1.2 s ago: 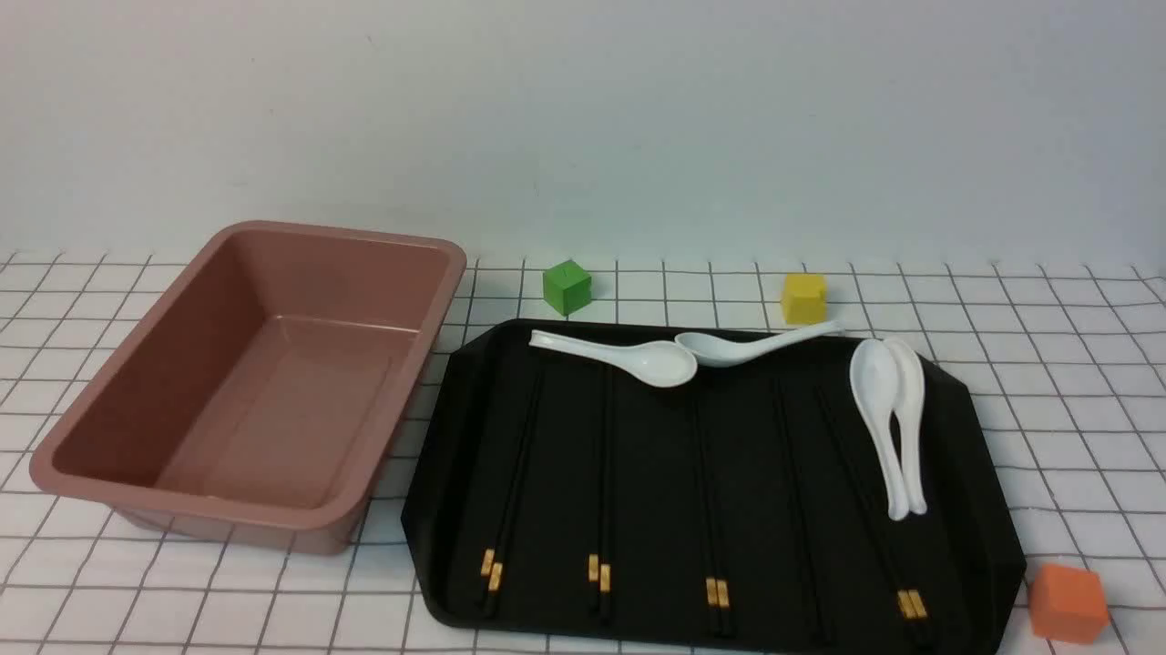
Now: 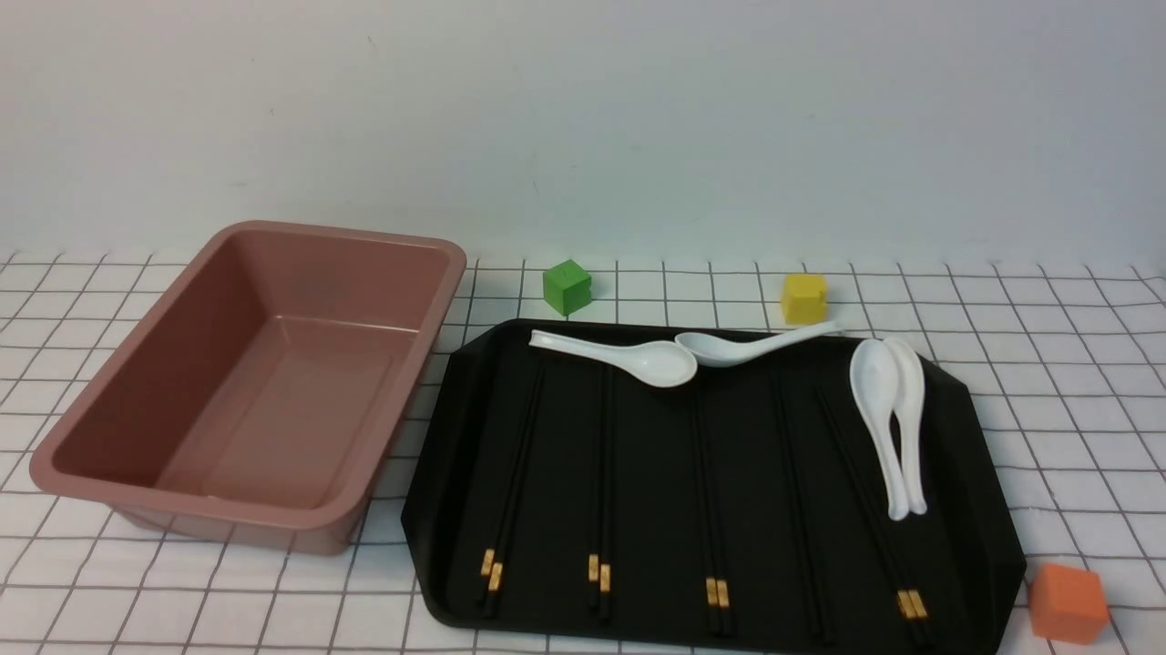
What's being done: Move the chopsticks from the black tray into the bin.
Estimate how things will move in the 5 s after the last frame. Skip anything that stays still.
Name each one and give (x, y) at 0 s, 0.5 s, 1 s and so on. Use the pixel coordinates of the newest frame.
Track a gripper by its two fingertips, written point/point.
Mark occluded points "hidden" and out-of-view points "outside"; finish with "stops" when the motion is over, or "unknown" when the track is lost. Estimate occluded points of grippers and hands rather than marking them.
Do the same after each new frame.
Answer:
black chopsticks with gold bands: (514, 484) (514, 484) (514, 484) (514, 484) (514, 484) (514, 484) (514, 484) (521, 488) (301, 340) (263, 367) (282, 420)
robot's left gripper: outside outside (72, 630)/(51, 601) (209, 610)/(209, 610) (453, 553)/(455, 553) (505, 526)/(546, 526) (492, 537)/(534, 541) (504, 543)/(523, 543) (252, 358)/(273, 352) (266, 429)/(296, 423) (173, 298)/(173, 298)

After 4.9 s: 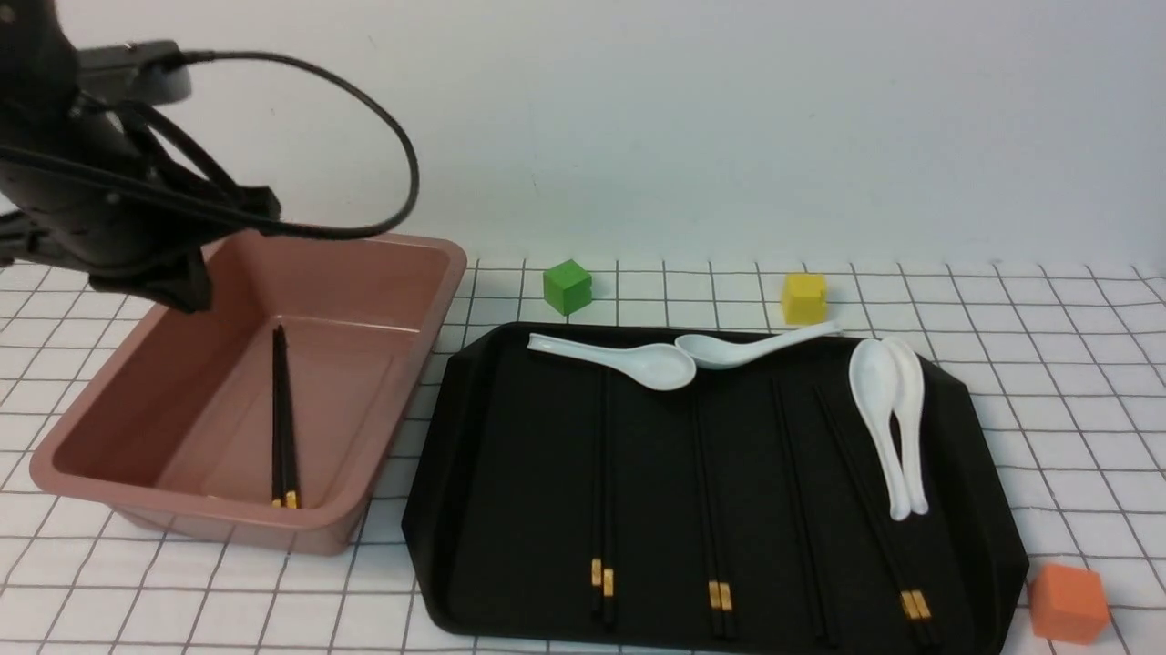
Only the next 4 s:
robot's left gripper: (196, 298)/(198, 298) (134, 475)/(134, 475) (66, 496)/(66, 496) (66, 497)/(66, 497) (9, 621)/(9, 621) outside stops

